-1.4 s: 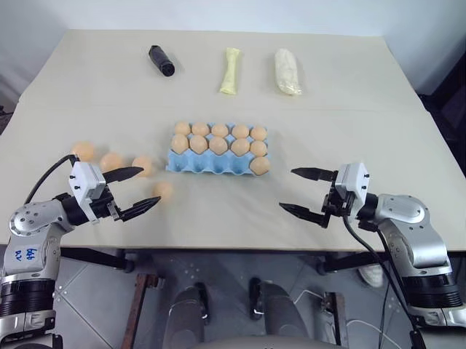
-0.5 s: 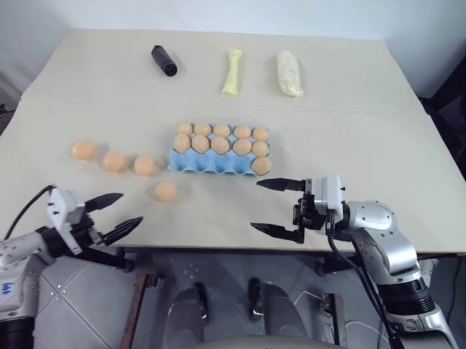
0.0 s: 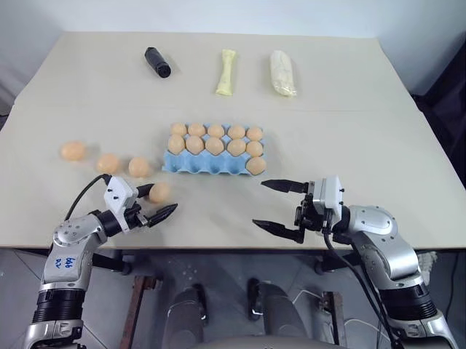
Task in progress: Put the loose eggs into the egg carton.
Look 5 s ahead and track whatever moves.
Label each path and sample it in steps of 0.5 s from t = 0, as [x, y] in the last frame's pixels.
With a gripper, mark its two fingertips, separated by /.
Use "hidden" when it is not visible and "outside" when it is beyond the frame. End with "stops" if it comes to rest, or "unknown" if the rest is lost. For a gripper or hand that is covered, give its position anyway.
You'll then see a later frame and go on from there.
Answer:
brown egg: [159, 193] [189, 180] [219, 168] [235, 162] [234, 164] [230, 164] [225, 164] [226, 164] [225, 165] stops
brown egg: [139, 167] [141, 166] [144, 164] [142, 166] [139, 167] [135, 168] [134, 170] [168, 156] [198, 147] [203, 161] [202, 164]
brown egg: [108, 164] [111, 162] [113, 161] [111, 162] [108, 163] [103, 165] [99, 168] [101, 168] [99, 169] [96, 169] [95, 170]
brown egg: [74, 151] [77, 150] [80, 149] [79, 151] [76, 152] [70, 154] [66, 158] [68, 158] [66, 159] [64, 160] [62, 161]
left gripper: [157, 185]/[178, 204] [188, 168]/[206, 190] [219, 152]/[234, 176] [199, 147]/[216, 172] [123, 176]/[151, 191] [113, 167]/[145, 176] [129, 156]/[150, 161] [168, 144]/[180, 153] [202, 132]/[213, 148] [175, 135]/[195, 158] [97, 177]/[130, 186]
right gripper: [261, 182]/[252, 220] [269, 182]/[257, 217] [277, 181]/[262, 215] [276, 178]/[260, 213] [260, 173]/[248, 211] [256, 172]/[245, 210] [260, 171]/[248, 208] [264, 168]/[250, 204] [275, 165]/[258, 199] [280, 162]/[262, 195] [264, 165]/[250, 201]

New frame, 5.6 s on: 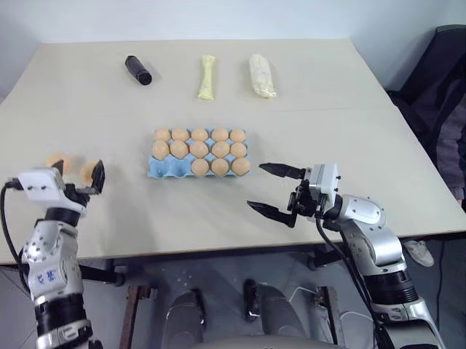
brown egg: [220, 167] [218, 167] [221, 167] [218, 167] [218, 167] [219, 166] [218, 167] [211, 169] [208, 169] stops
brown egg: [199, 167] [199, 167] [202, 167] [199, 167] [199, 167] [200, 167] [198, 167] [192, 169] [187, 170] stops
brown egg: [92, 173] [92, 174] [130, 151] [172, 157] [178, 165] [179, 165] [178, 166] [171, 168] [167, 169] stops
brown egg: [59, 163] [59, 164] [62, 163] [58, 164] [59, 164] [59, 163] [56, 164] [48, 168] [45, 170] [46, 169] [75, 158]
left gripper: [63, 160]/[101, 160] [75, 169]/[113, 169] [123, 145]/[143, 150] [167, 146]/[185, 159] [140, 156]/[165, 173] [71, 184]/[104, 188] [32, 192]/[68, 182] [22, 165]/[59, 155] [23, 157]/[60, 151] [34, 166]/[62, 160] [66, 152]/[88, 152]

